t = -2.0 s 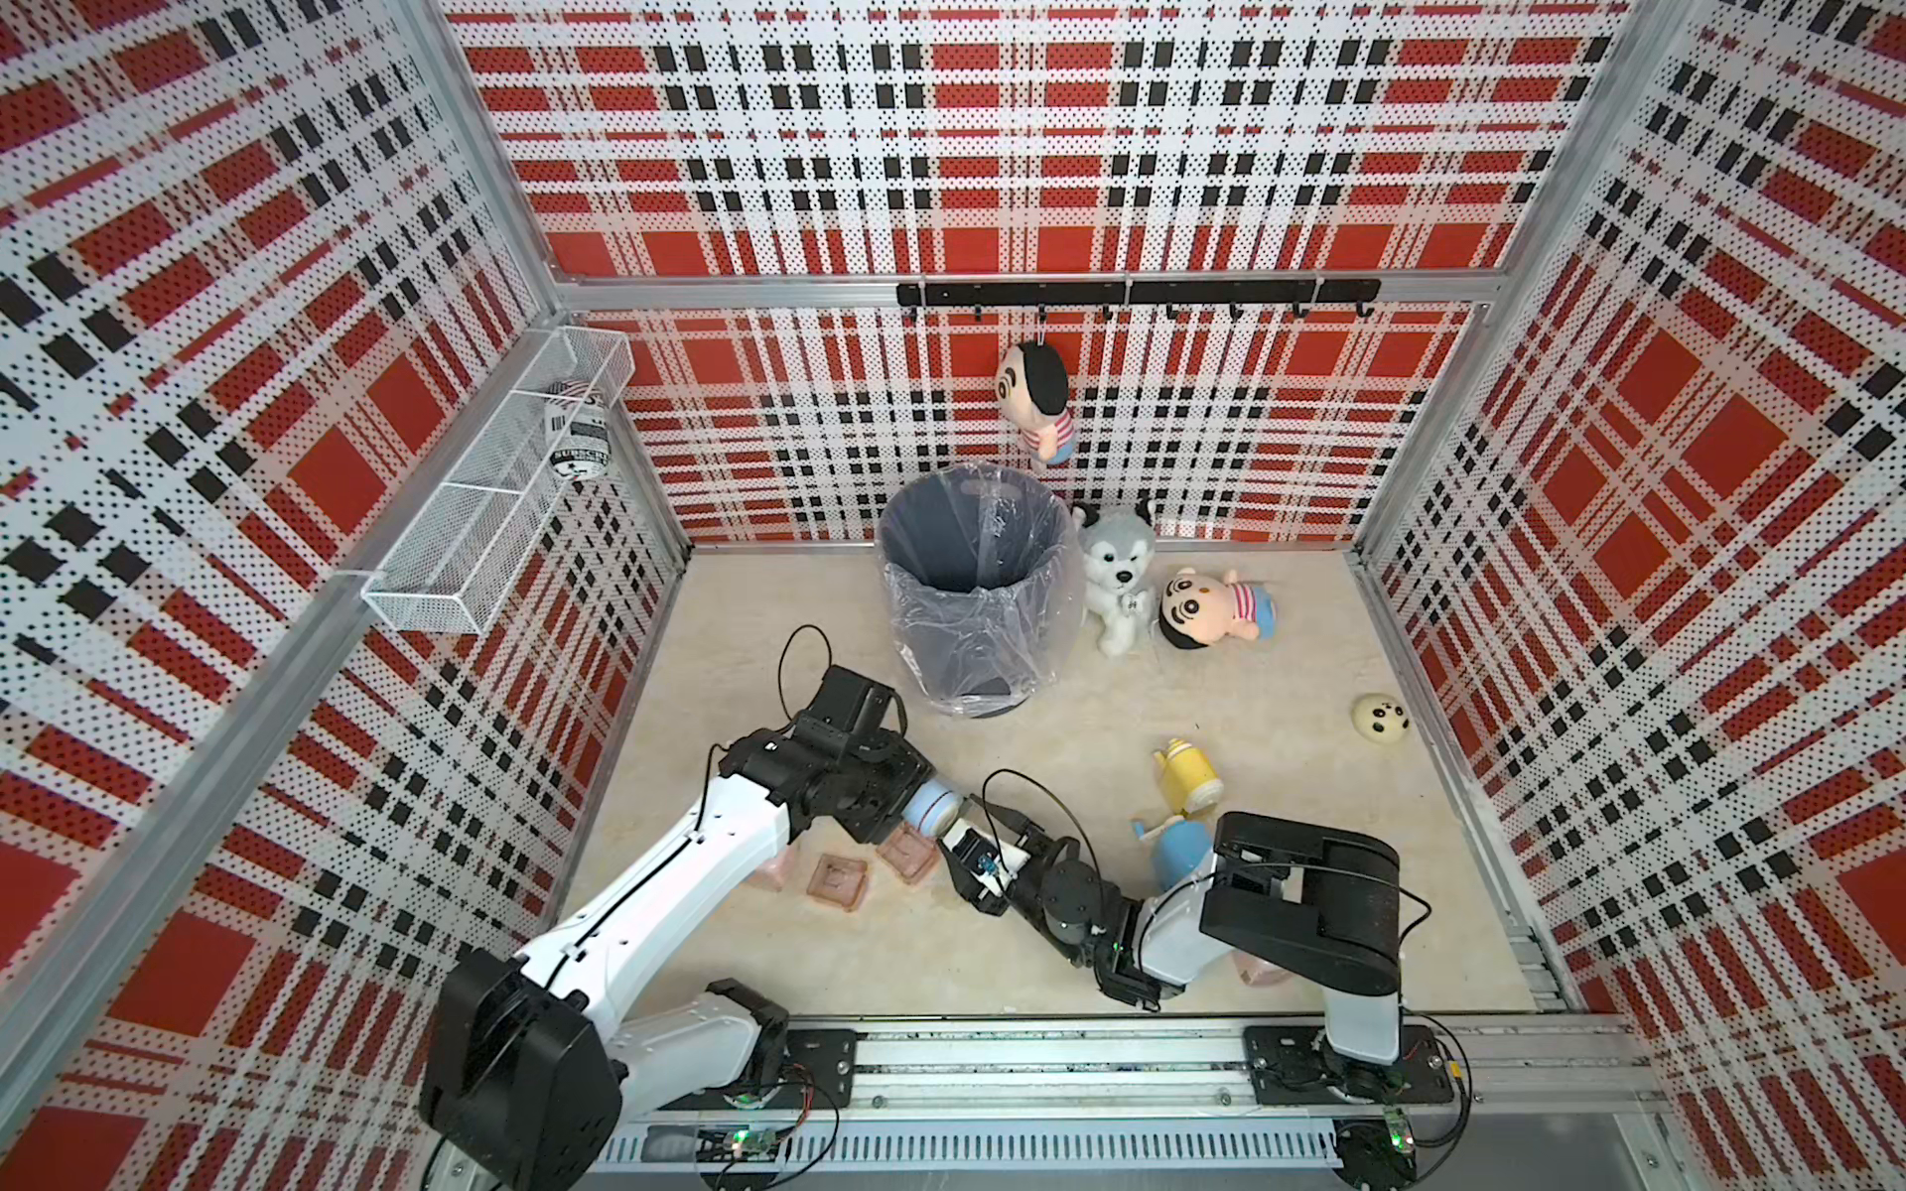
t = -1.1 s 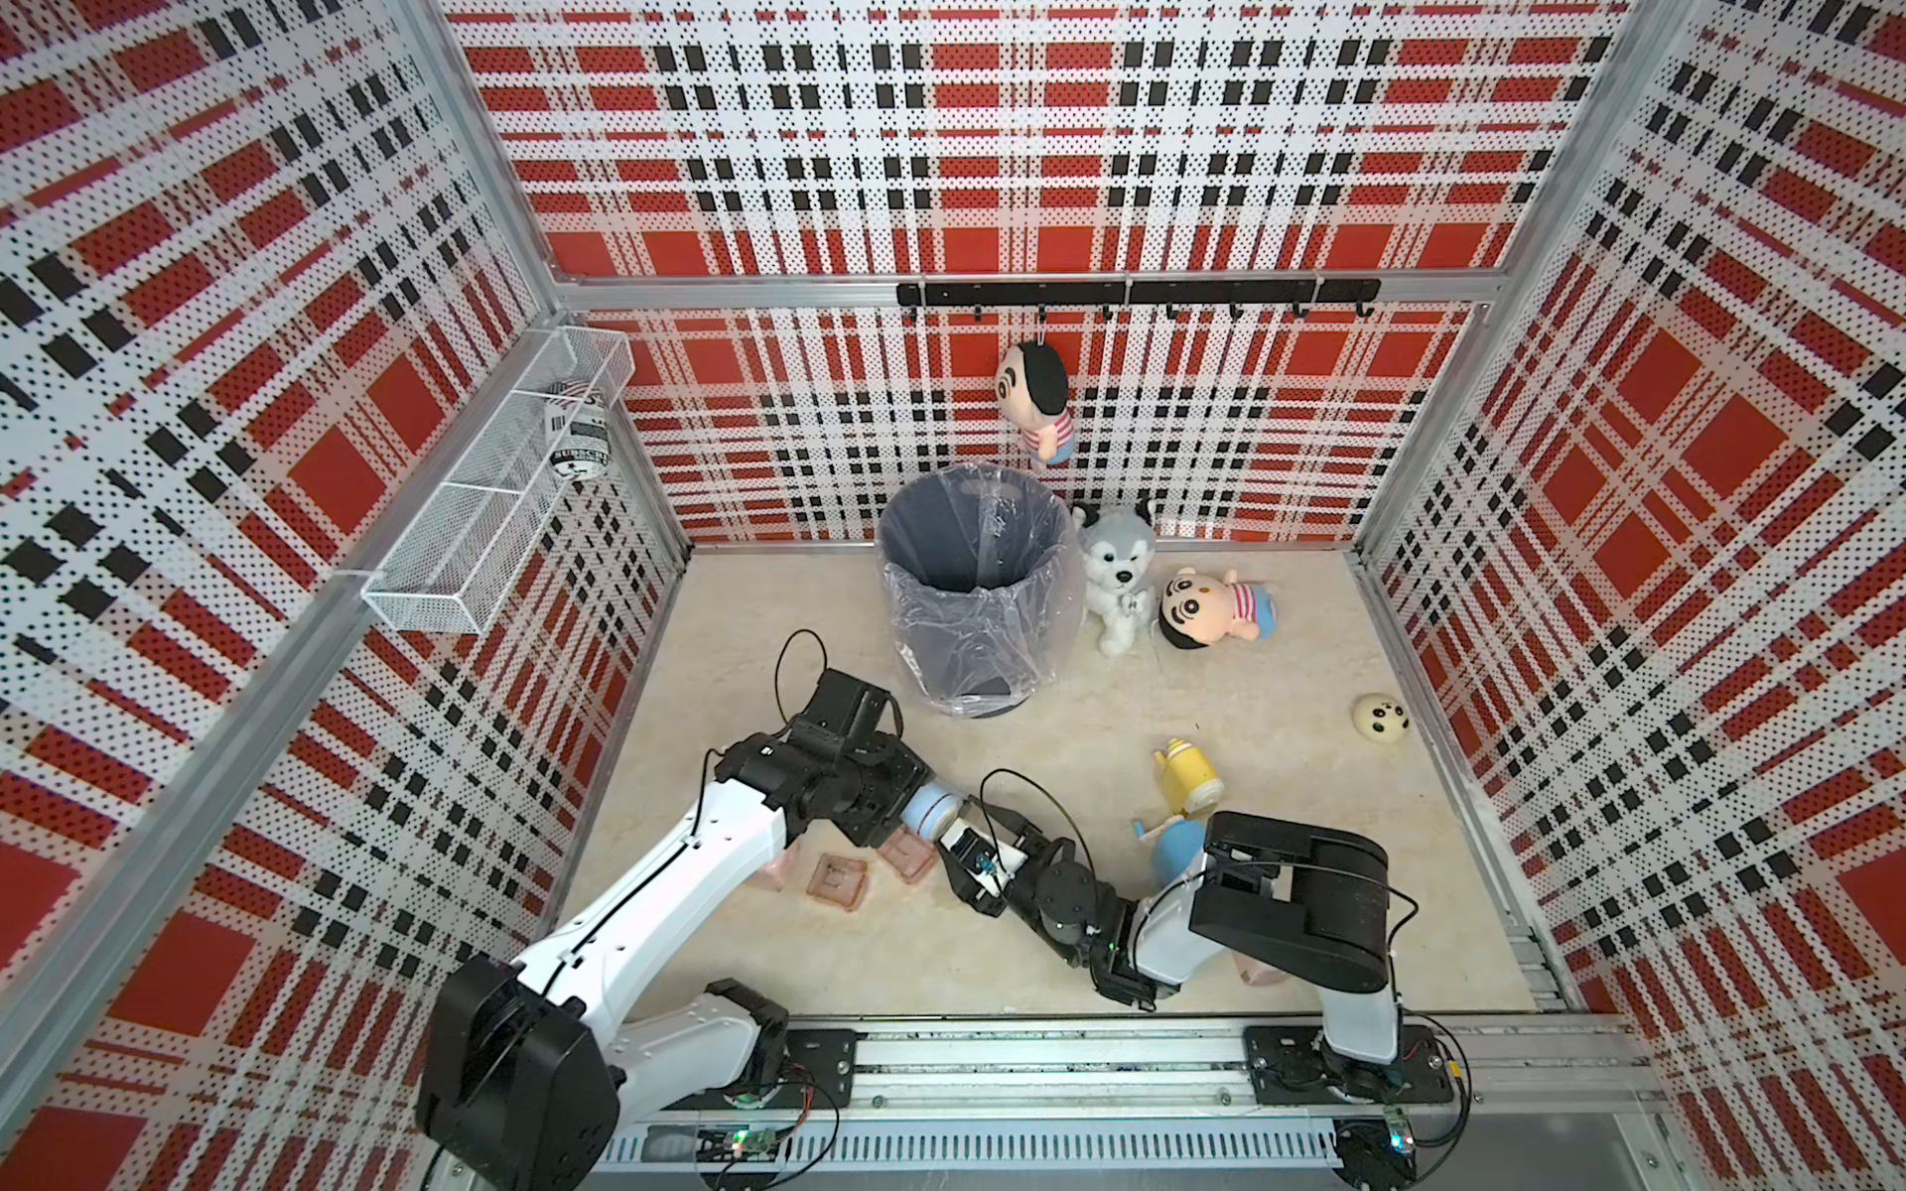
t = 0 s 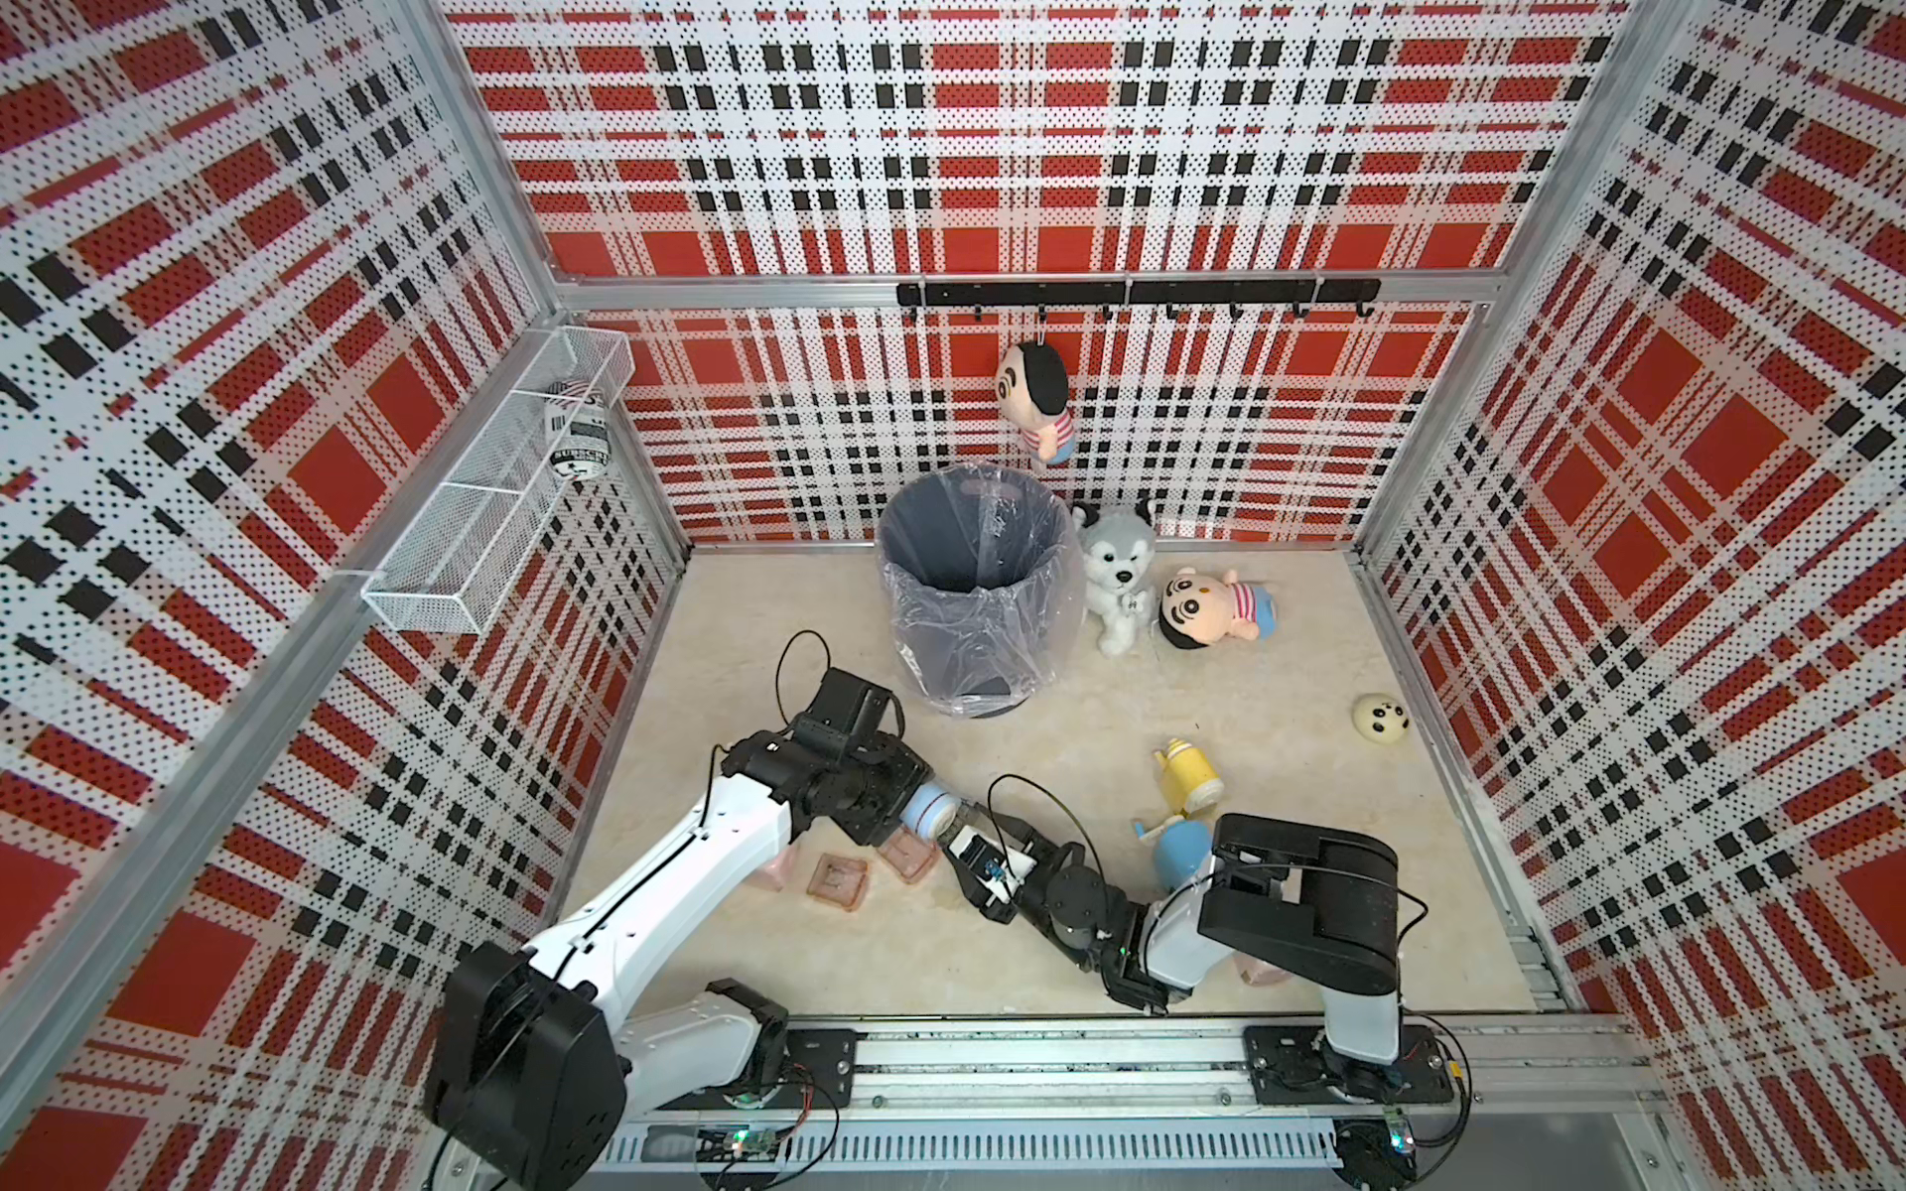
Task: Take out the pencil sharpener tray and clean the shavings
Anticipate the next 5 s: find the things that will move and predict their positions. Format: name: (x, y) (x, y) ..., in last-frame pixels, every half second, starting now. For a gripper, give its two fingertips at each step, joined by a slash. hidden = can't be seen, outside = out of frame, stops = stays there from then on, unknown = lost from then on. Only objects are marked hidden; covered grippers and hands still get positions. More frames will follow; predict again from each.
clear gray shavings tray: (947, 825) (944, 823) (942, 822) (950, 823) (960, 824) (971, 825) (976, 822) (975, 814) (977, 810) (989, 780) (1005, 724)
robot's left gripper: (902, 814)/(929, 775) (901, 813)/(928, 773) (900, 812)/(927, 773) (899, 812)/(925, 772) (895, 813)/(921, 773) (896, 784)/(922, 746) (906, 784)/(934, 749) (894, 793)/(923, 759) (893, 800)/(936, 751) (898, 750)/(949, 688) (861, 706)/(916, 658)
robot's right gripper: (949, 846)/(978, 808) (942, 846)/(984, 795) (938, 844)/(976, 798) (936, 841)/(970, 801) (943, 847)/(975, 808) (968, 855)/(999, 816) (973, 851)/(1007, 813) (973, 847)/(1007, 810) (973, 844)/(1009, 807) (988, 819)/(1027, 786) (1025, 762)/(1065, 735)

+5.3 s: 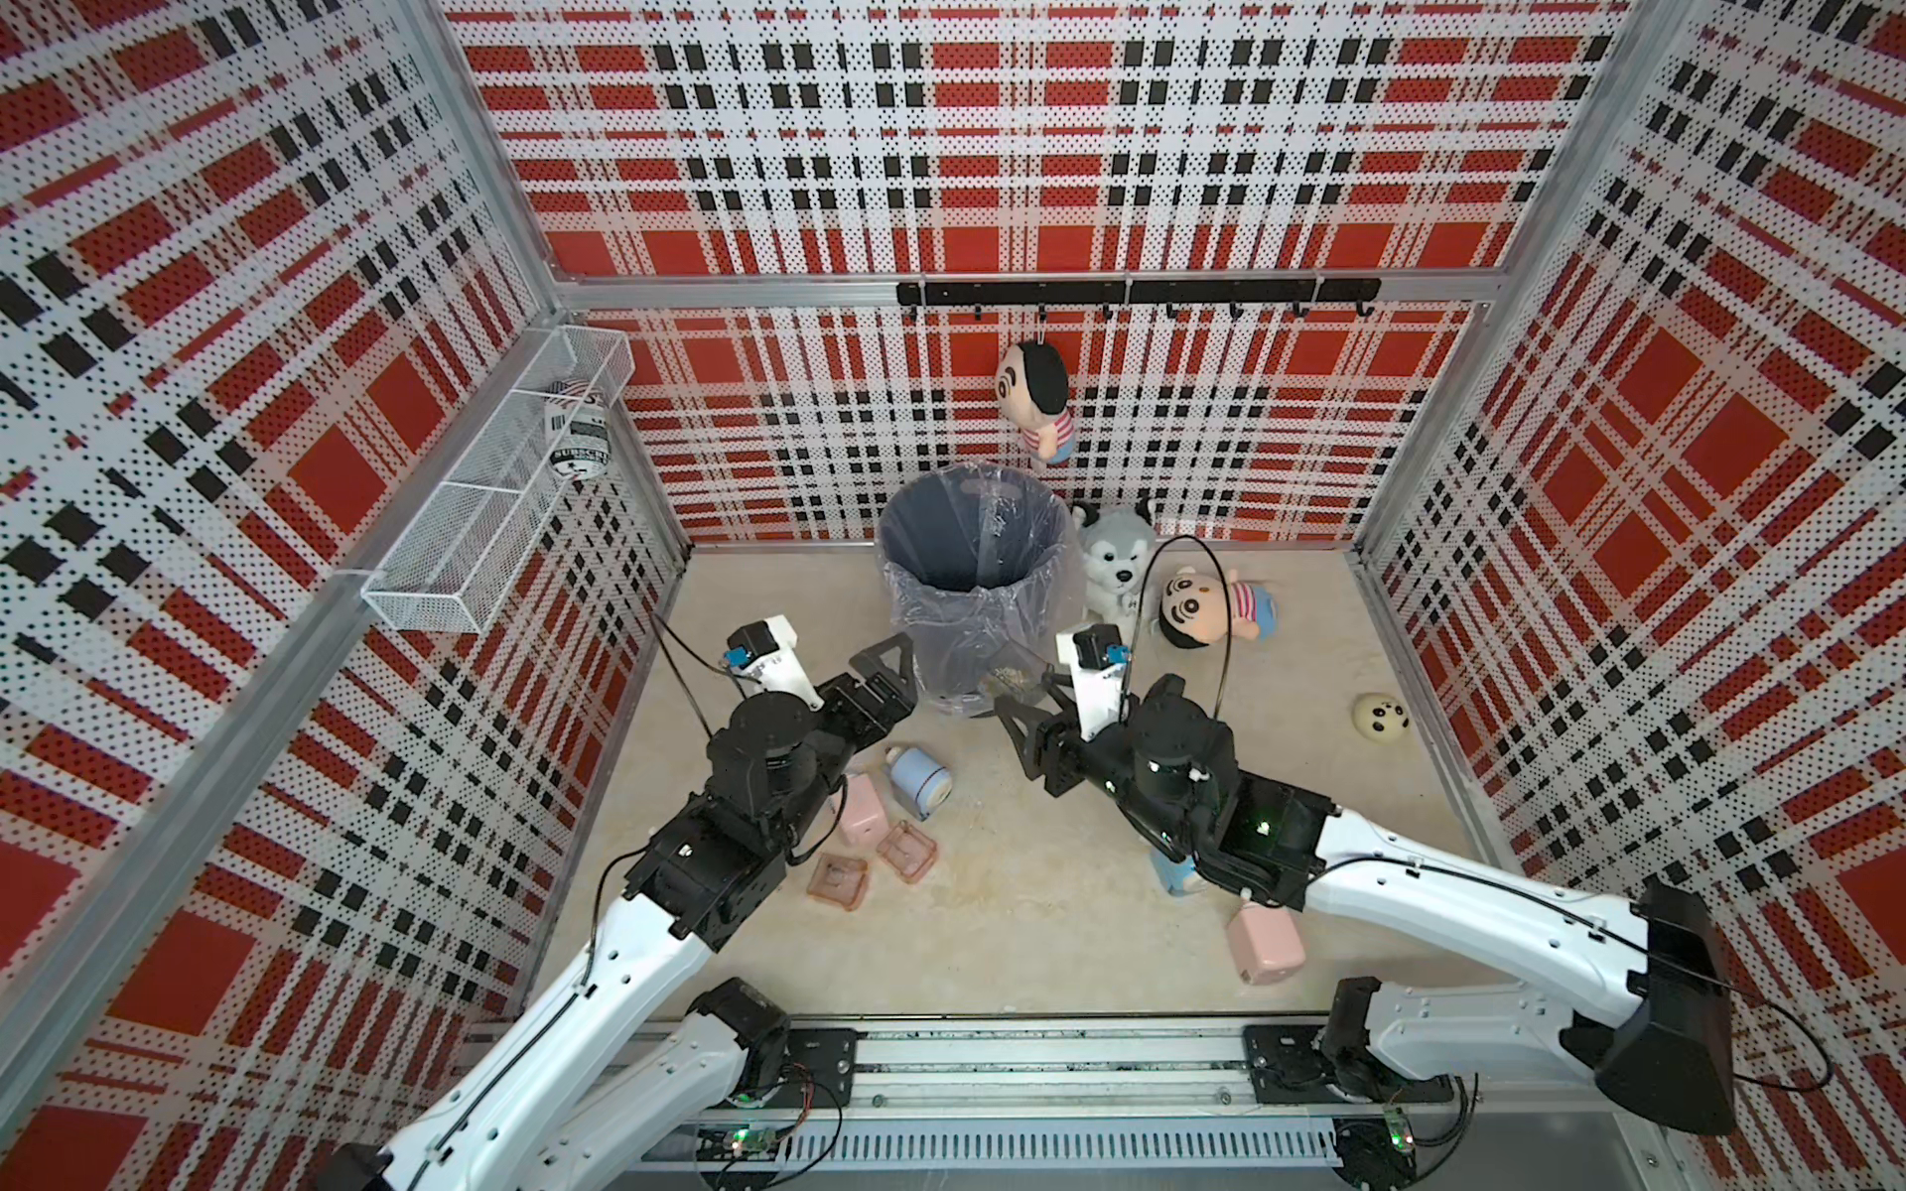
clear gray shavings tray: (1016, 691) (985, 607) (966, 539) (973, 523) (977, 525) (974, 524) (974, 539) stops
robot's left gripper: (852, 676)/(907, 640) (845, 652)/(891, 620) (843, 656)/(886, 626) (829, 654)/(870, 625) (828, 659)/(867, 626) (833, 660)/(874, 628) (865, 668)/(917, 641) stops
robot's right gripper: (1000, 701)/(1043, 680) (970, 610)/(1013, 606) (939, 523)/(972, 545) (960, 515)/(977, 559) (979, 504)/(978, 555) (970, 512)/(965, 561) (971, 519)/(965, 567) (974, 513)/(966, 562) (979, 520)/(970, 568) (980, 520)/(971, 568) (985, 502)/(974, 551)

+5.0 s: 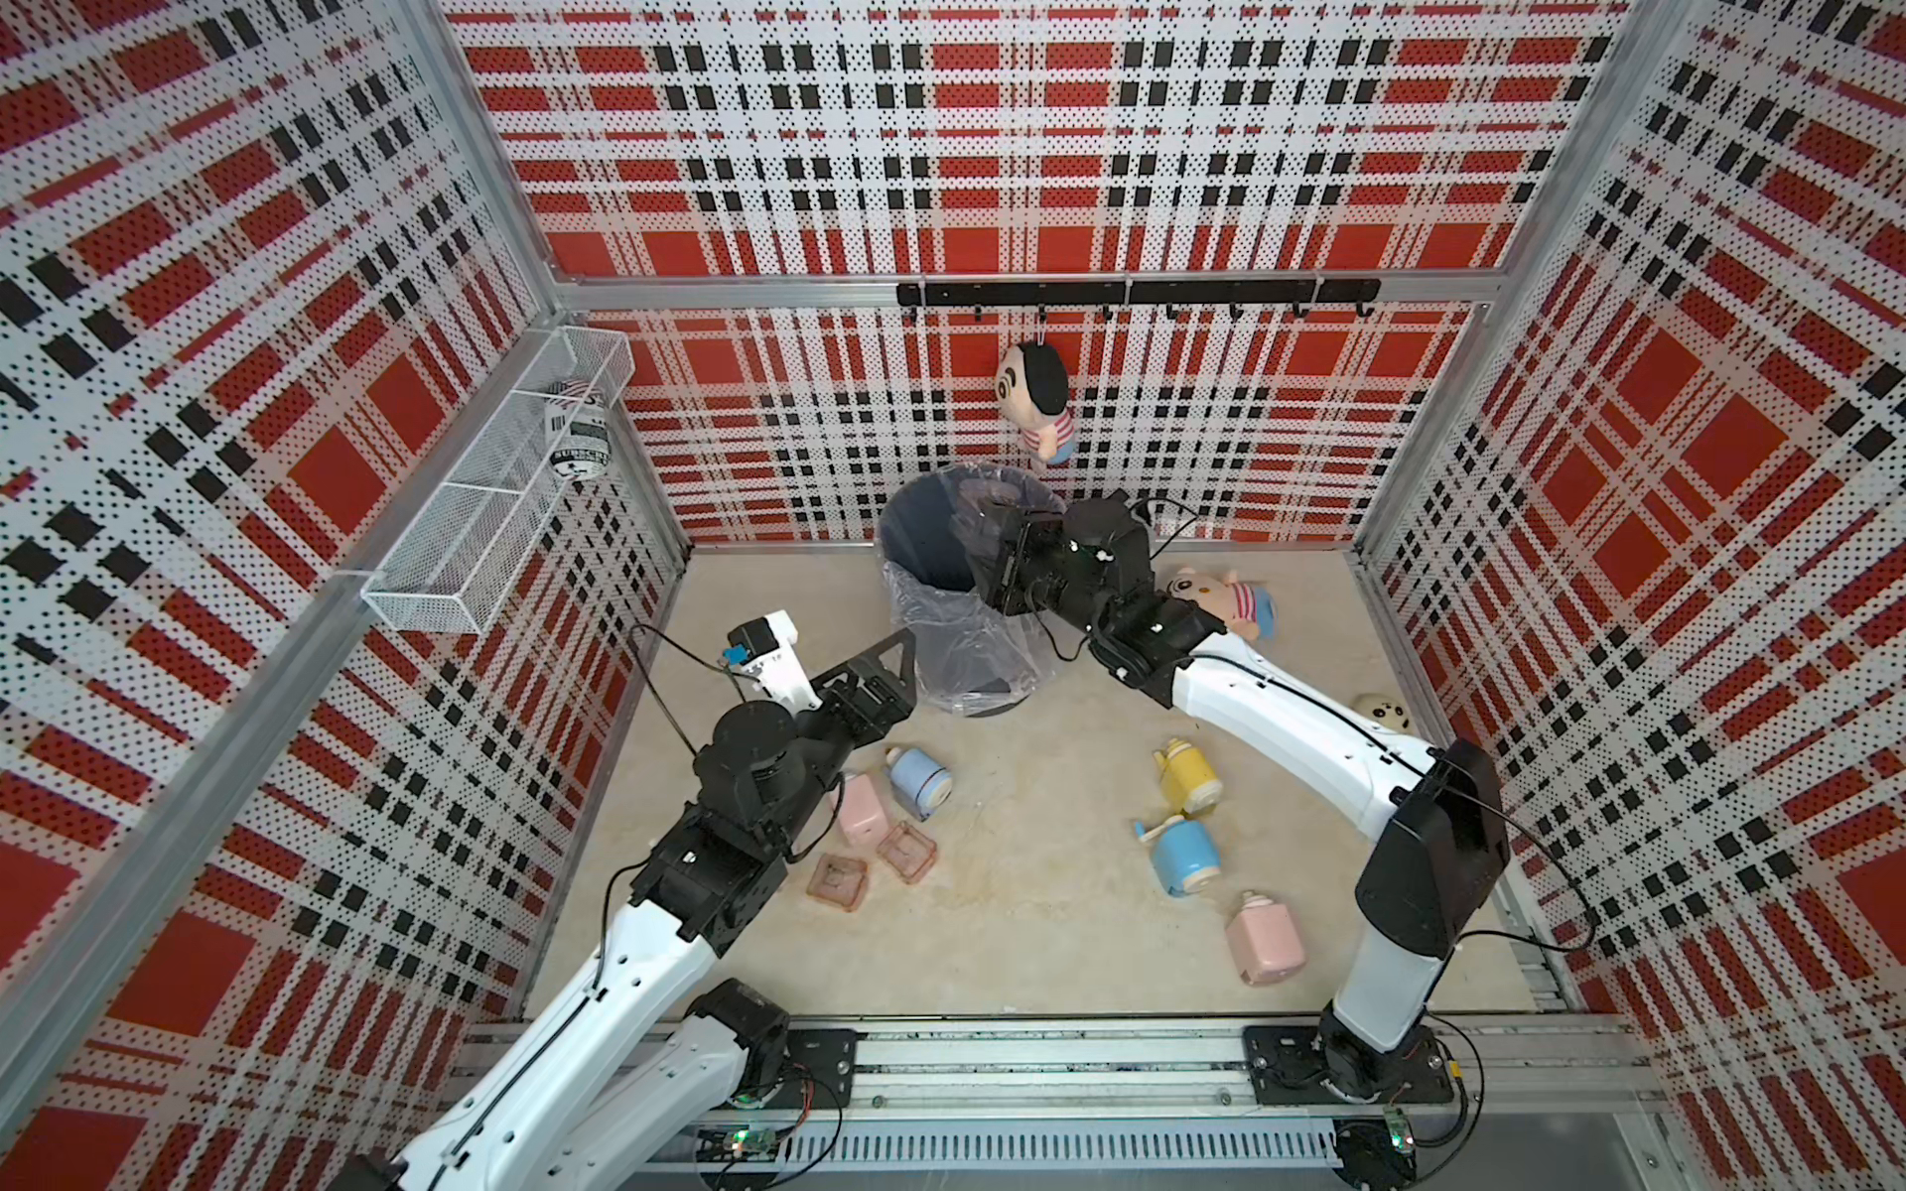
clear gray shavings tray: (983, 539) (995, 545) (998, 551) (997, 543) (993, 550) (1005, 551) (1028, 551) (1066, 664) (1028, 756) (986, 819) (978, 832)
robot's left gripper: (858, 662)/(911, 635) (868, 665)/(922, 640) (866, 665)/(920, 639) (863, 665)/(917, 639) (863, 667)/(918, 641) (861, 667)/(917, 642) (848, 666)/(905, 644) (881, 692)/(937, 674) (904, 740)/(961, 725) (881, 751)/(939, 732) (870, 750)/(925, 728)
robot's right gripper: (985, 502)/(973, 550) (993, 505)/(980, 553) (995, 517)/(983, 564) (994, 519)/(983, 566) (992, 501)/(979, 549) (990, 511)/(982, 559) (1008, 540)/(1034, 570) (1049, 654)/(1083, 648) (1020, 788)/(1053, 760) (983, 849)/(1015, 817) (979, 861)/(1011, 829)

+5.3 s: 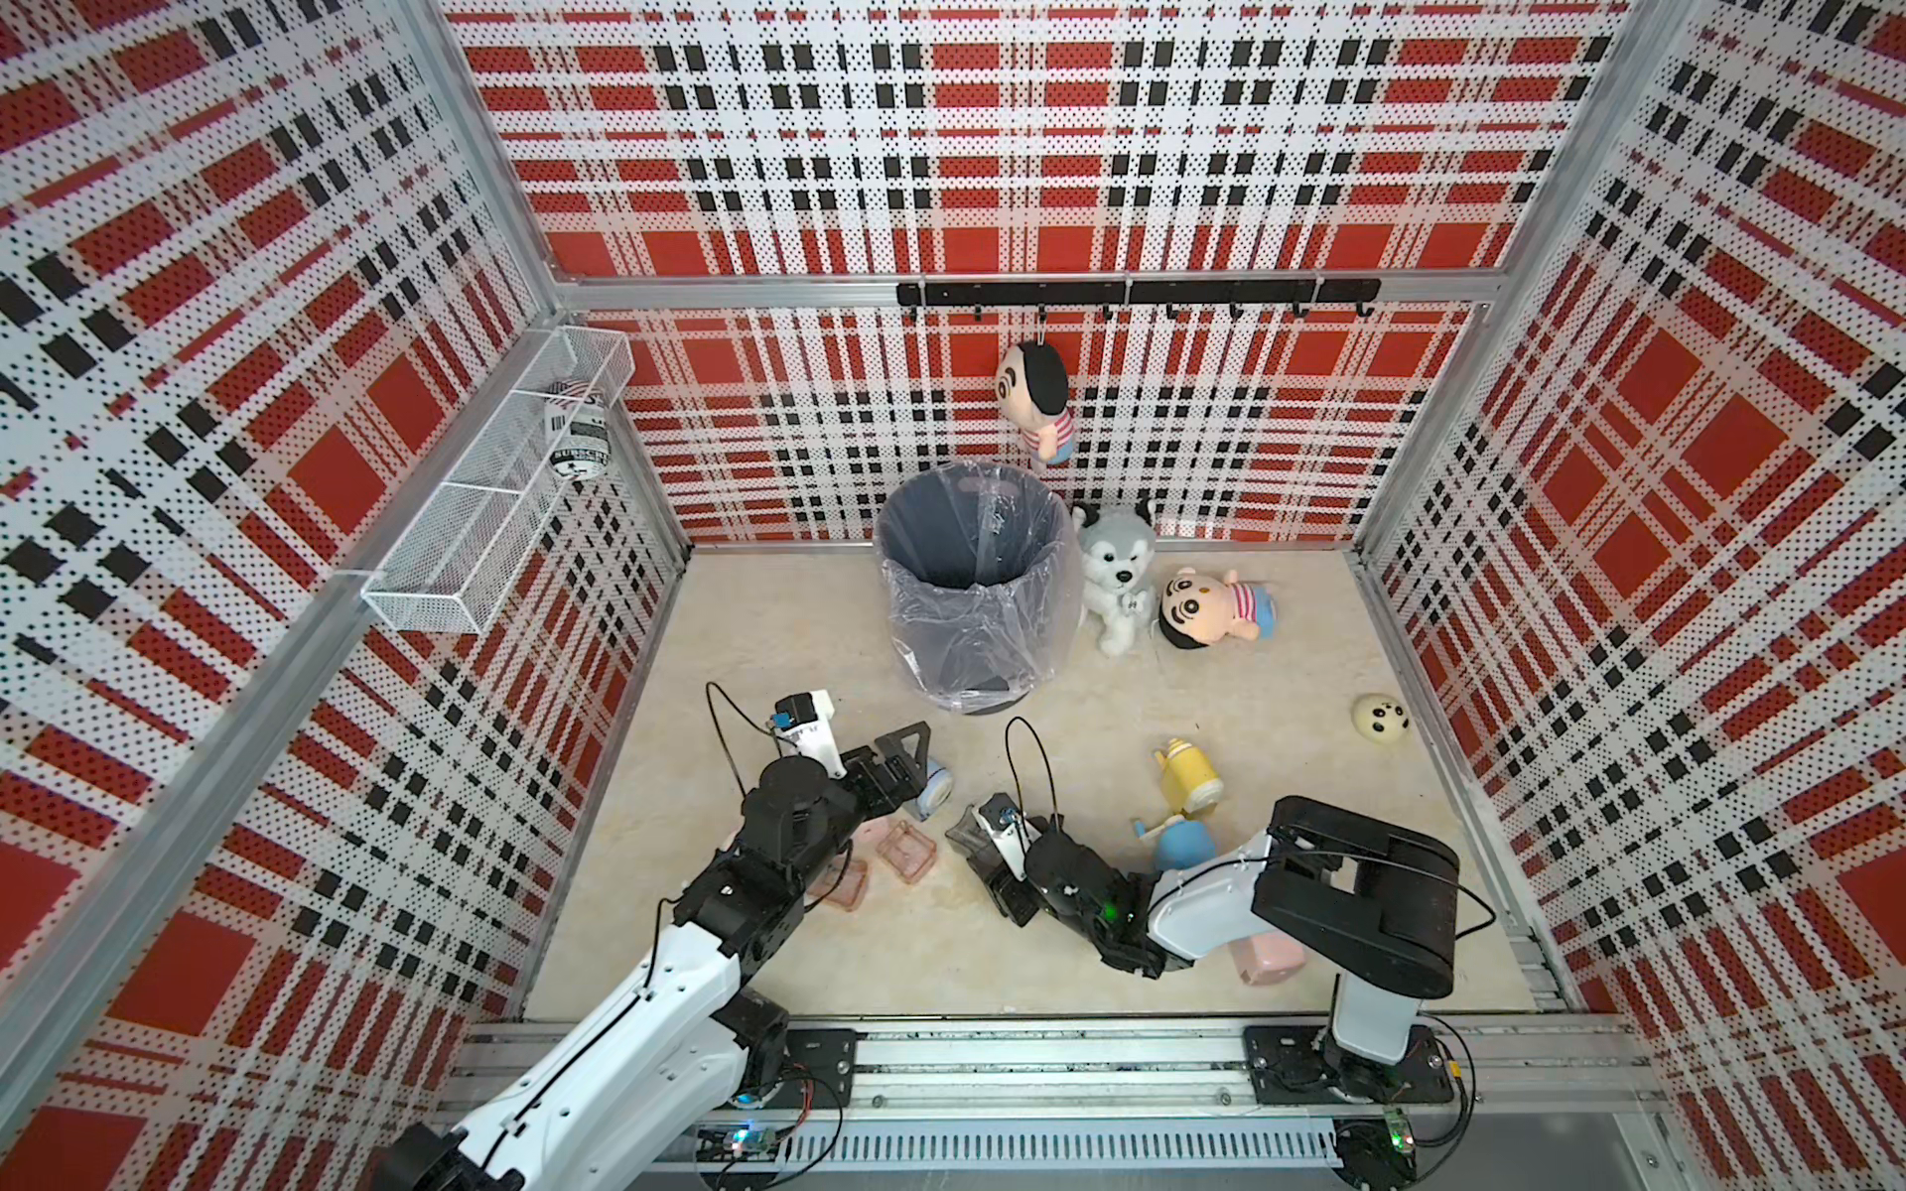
robot's left gripper: (871, 749)/(925, 728) (873, 749)/(927, 728) (874, 750)/(928, 729) (903, 729)/(962, 712) (919, 729)/(977, 711) (956, 759)/(1009, 735) (1107, 792)/(1179, 765) (1167, 843)/(1244, 809) (1143, 846)/(1209, 816) (1148, 858)/(1207, 834) (1156, 860)/(1204, 841)
robot's right gripper: (971, 862)/(1003, 830) (958, 859)/(993, 826) (957, 865)/(1002, 825) (977, 788)/(1047, 752) (1106, 728)/(1178, 724) (1171, 720)/(1244, 736) (1256, 695)/(1325, 733) (1290, 689)/(1352, 734) stops

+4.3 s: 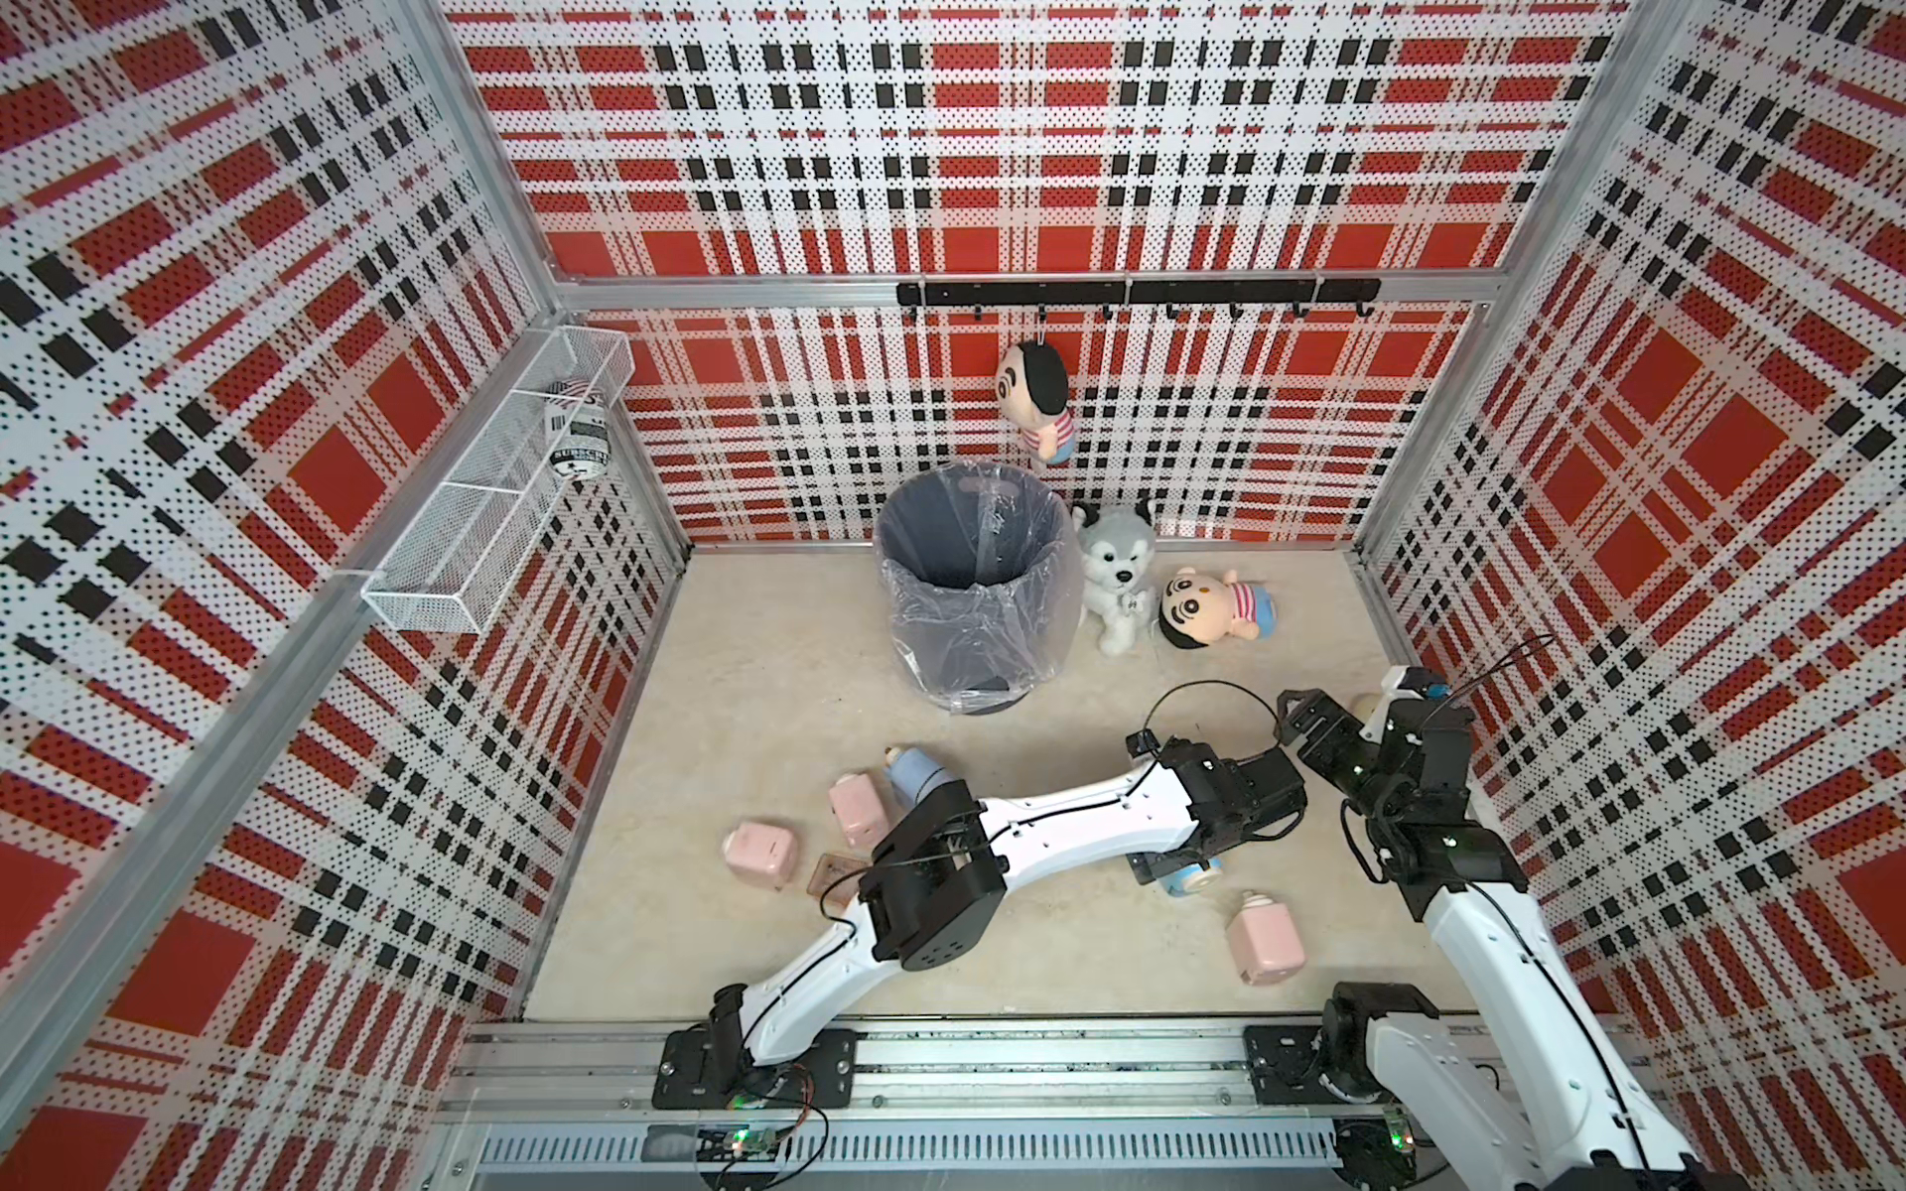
sky blue pencil sharpener: (1176, 858) (1155, 855) (1134, 853) (1094, 843) (993, 807) (925, 783) stops
robot's left gripper: (1145, 857)/(1208, 830) (1153, 858)/(1208, 835) (1152, 860)/(1196, 843) (1072, 842)/(1116, 818) (978, 803)/(1017, 770) (899, 785)/(930, 744) stops
robot's right gripper: (1285, 697)/(1342, 740) (1284, 698)/(1340, 741) (1275, 699)/(1333, 738) (1199, 715)/(1252, 724) (1095, 794)/(1151, 762) (1051, 835)/(1106, 785) (978, 835)/(1029, 769) (936, 843)/(980, 780) (934, 819)/(972, 772) stops

